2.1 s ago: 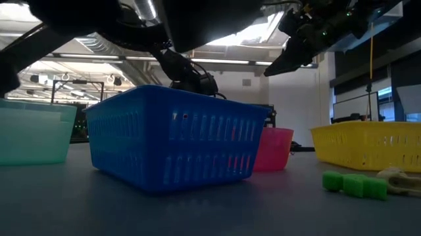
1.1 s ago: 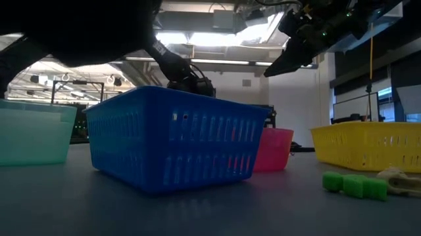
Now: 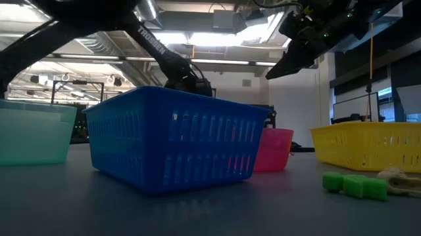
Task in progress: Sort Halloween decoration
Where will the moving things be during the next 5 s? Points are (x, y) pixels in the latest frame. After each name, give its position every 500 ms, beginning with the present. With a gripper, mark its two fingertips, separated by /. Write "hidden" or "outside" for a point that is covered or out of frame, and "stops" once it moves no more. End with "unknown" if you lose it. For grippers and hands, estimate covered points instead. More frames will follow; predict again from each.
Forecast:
robot's left gripper: (198, 148)/(204, 146) (190, 136)/(193, 136) (195, 144)/(195, 144) (195, 148)/(195, 148) (194, 148)/(195, 148) (189, 155)/(189, 155) (188, 157)/(189, 158) (188, 158)/(188, 158) (198, 141)/(202, 140) (182, 141)/(191, 141) (183, 141)/(192, 142)

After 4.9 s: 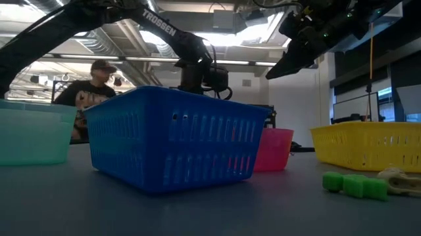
robot's left gripper: (183, 141)/(193, 141) (178, 147)/(188, 148) (175, 154)/(185, 155) (177, 154)/(186, 155) (177, 154)/(186, 155) (178, 155)/(185, 155) (178, 155)/(185, 155) (179, 155)/(185, 155) (192, 147)/(198, 146) (187, 146)/(193, 146) (186, 146)/(192, 146)

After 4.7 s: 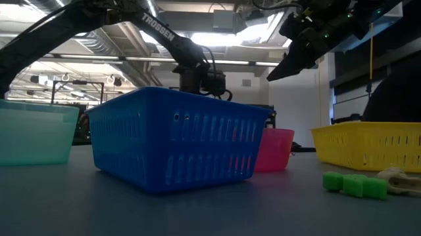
robot's left gripper: (186, 146)/(192, 146) (185, 146)/(190, 146) (183, 149)/(189, 149) (184, 149)/(190, 150) (179, 154)/(184, 155) (180, 155)/(184, 155) (182, 154)/(185, 154) (191, 143)/(193, 143) (182, 113)/(183, 112) (186, 95)/(187, 93) (178, 82)/(180, 80)

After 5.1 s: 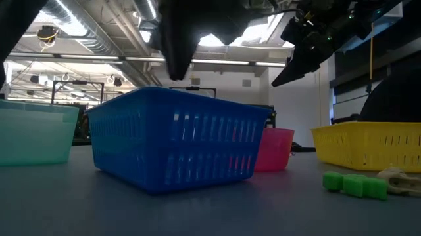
robot's left gripper: (168, 82)/(170, 80) (155, 101)/(160, 97) (179, 94)/(179, 91) (183, 79)/(184, 75) (203, 101)/(206, 95) (204, 106)/(207, 99) stops
robot's right gripper: (275, 82)/(273, 85) (275, 82)/(273, 85) (275, 82)/(273, 84) (269, 78)/(269, 80) (260, 102)/(260, 101) (254, 128)/(253, 127) (259, 147)/(257, 145) (258, 148)/(257, 146) (258, 148)/(257, 146) (259, 155)/(257, 153) (258, 155)/(257, 154)

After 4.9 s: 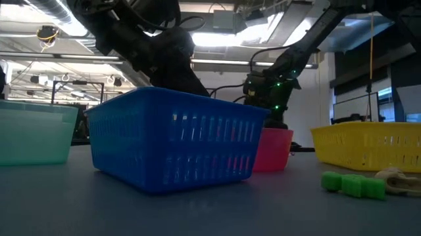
robot's right gripper: (258, 155)/(257, 154) (257, 155)/(257, 155) (257, 152)/(257, 151) (254, 135)/(253, 134) (254, 135)/(254, 133) (255, 145)/(255, 143) (258, 154)/(257, 151) (259, 157)/(259, 156) (259, 157)/(259, 156) (259, 145)/(259, 145) (248, 120)/(248, 121)

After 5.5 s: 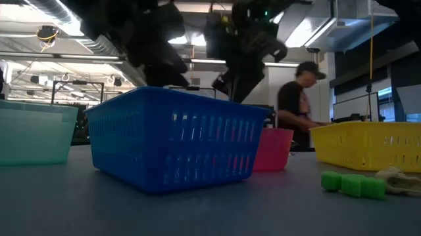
robot's left gripper: (187, 85)/(182, 71) (168, 77)/(159, 59) (160, 70)/(147, 51) (155, 78)/(142, 61) (181, 63)/(173, 48) (226, 34)/(231, 22) (224, 82)/(232, 75) (215, 117)/(223, 113) (215, 122)/(222, 119) (230, 110)/(236, 105) (245, 90)/(250, 83)
robot's right gripper: (233, 106)/(233, 106) (199, 73)/(198, 73) (181, 50)/(180, 51) (170, 61)/(162, 64) (218, 67)/(206, 69) (259, 77)/(251, 79) (255, 94)/(251, 95) (250, 104)/(247, 103) (265, 107)/(263, 103) (269, 102)/(268, 99) (240, 95)/(238, 93)

